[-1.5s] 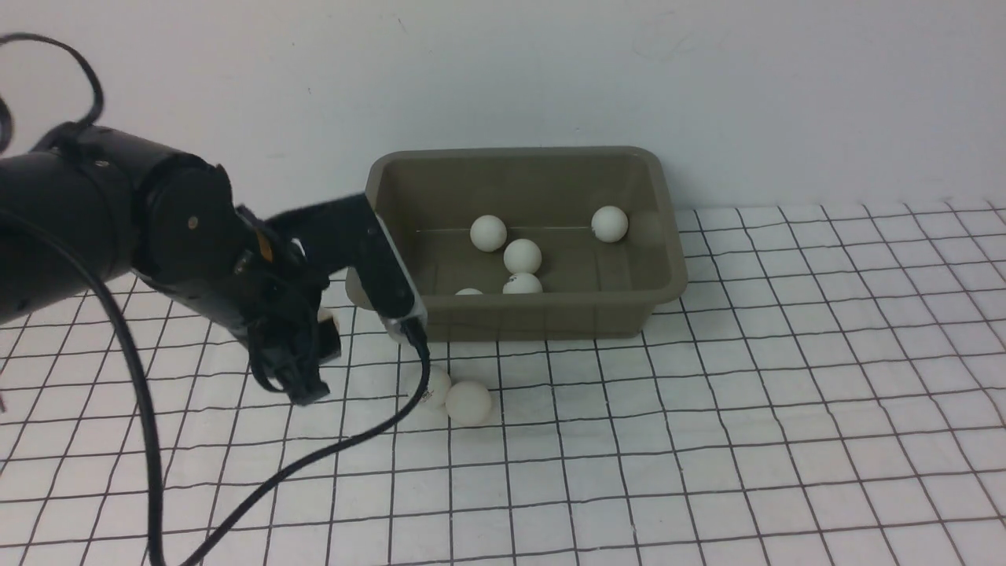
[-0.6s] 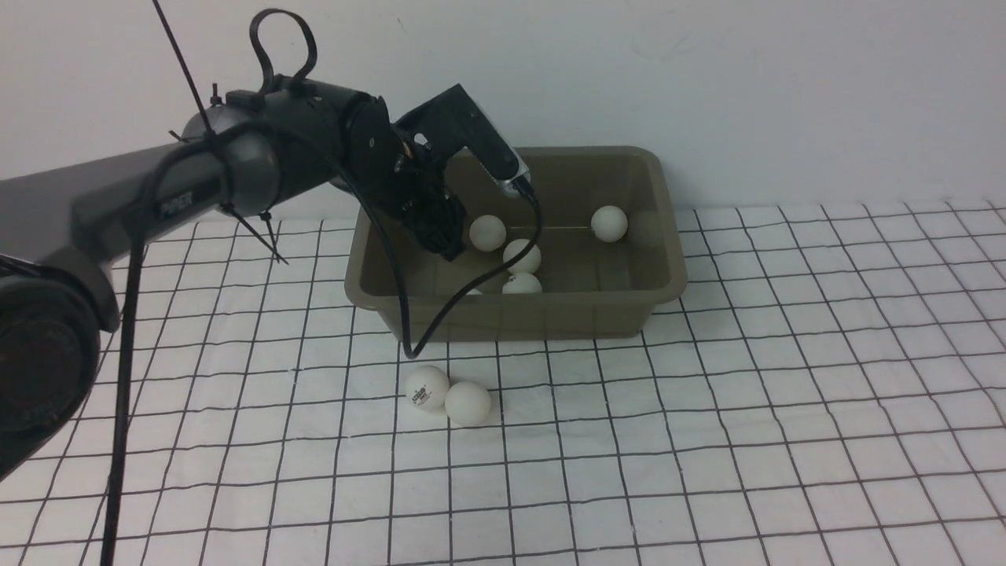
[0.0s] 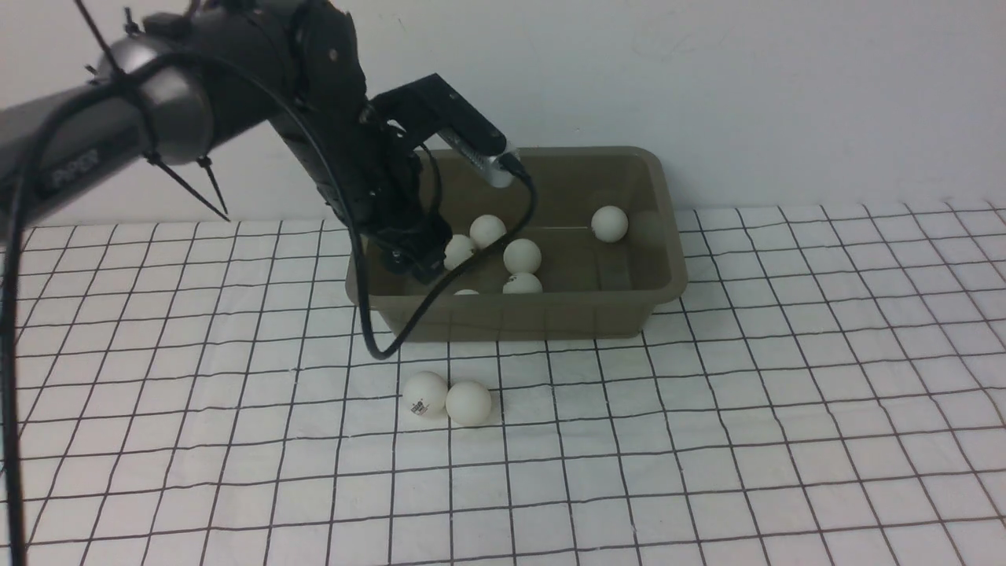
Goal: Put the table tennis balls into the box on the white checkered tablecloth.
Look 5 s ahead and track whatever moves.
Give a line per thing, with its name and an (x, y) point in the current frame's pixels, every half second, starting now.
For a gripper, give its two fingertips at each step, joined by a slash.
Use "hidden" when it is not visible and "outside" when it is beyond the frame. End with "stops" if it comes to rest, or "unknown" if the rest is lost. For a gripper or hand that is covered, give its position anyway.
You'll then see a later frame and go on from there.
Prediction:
white table tennis ball: (461, 253) (479, 267) (497, 280) stops
white table tennis ball with logo: (424, 395) (424, 395) (424, 395) (424, 395) (424, 395) (424, 395) hidden hidden hidden (374, 373) hidden
robot's left gripper: (370, 232)/(412, 279) (398, 253)/(445, 292) (409, 306)/(457, 338) (354, 412)/(400, 449) (392, 364)/(432, 399) (403, 368)/(439, 402) (406, 387)/(443, 420) (409, 380)/(445, 412) (403, 401)/(429, 423) (371, 382)/(399, 405) (423, 197)/(454, 220)

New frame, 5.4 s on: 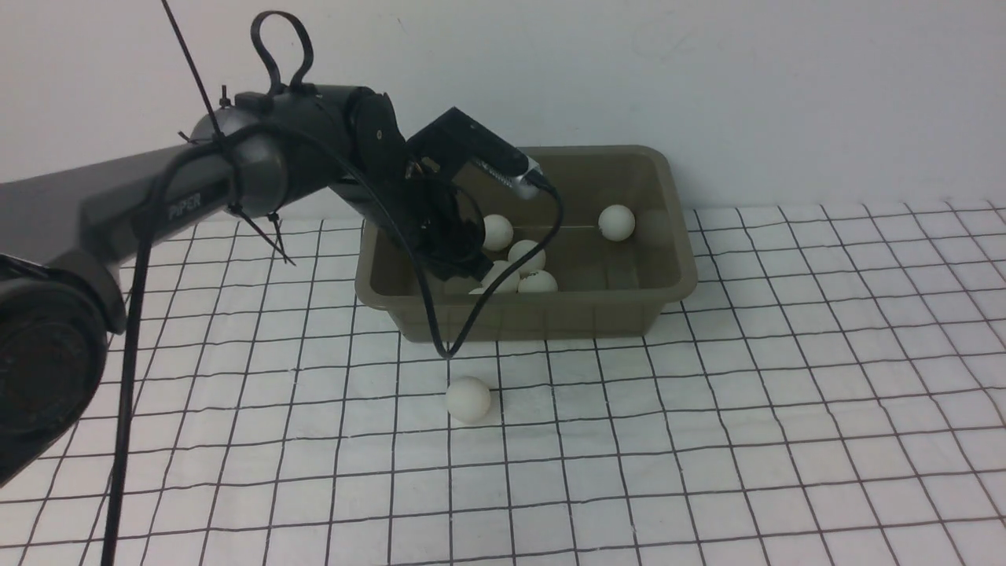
white table tennis ball: (468, 399) (468, 399) (468, 399) (468, 399) hidden (468, 399) (468, 399) hidden hidden hidden (494, 179)
robot's left gripper: (443, 237)/(476, 263) (412, 209)/(454, 229) (420, 391)/(456, 411) (455, 394)/(484, 418) (457, 385)/(491, 421) (459, 357)/(493, 394) (457, 387)/(490, 423) (456, 401)/(482, 425) (436, 345)/(466, 372) (490, 172)/(513, 205) (498, 212)/(533, 247)

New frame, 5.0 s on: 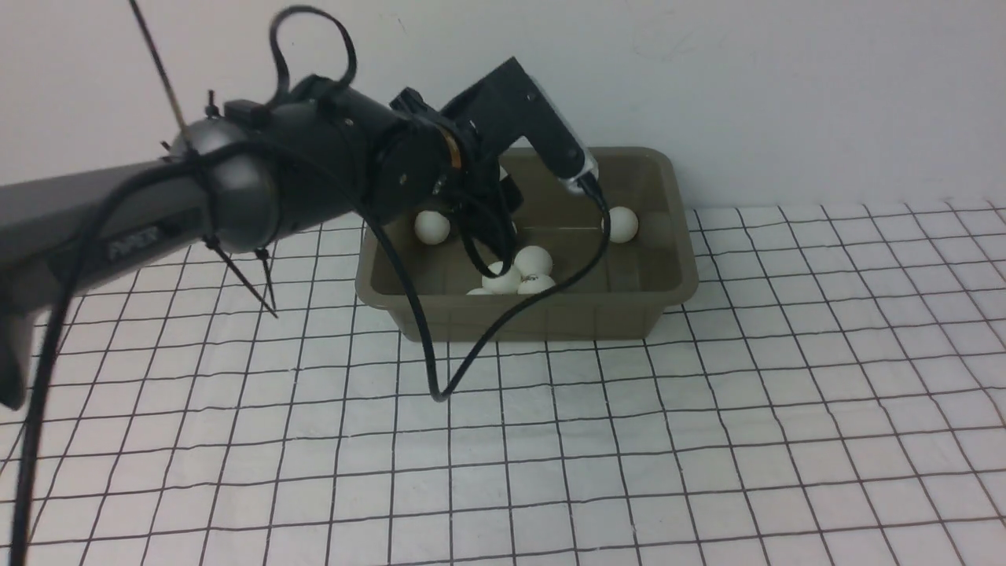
white table tennis ball: (494, 179) (481, 274) (460, 271) (439, 269) (433, 291) (429, 300) hidden hidden hidden hidden hidden
robot's left gripper: (498, 212)/(533, 247) (377, 75)/(378, 75) (165, 259)/(165, 259) (19, 429)/(19, 429) outside outside outside outside stops

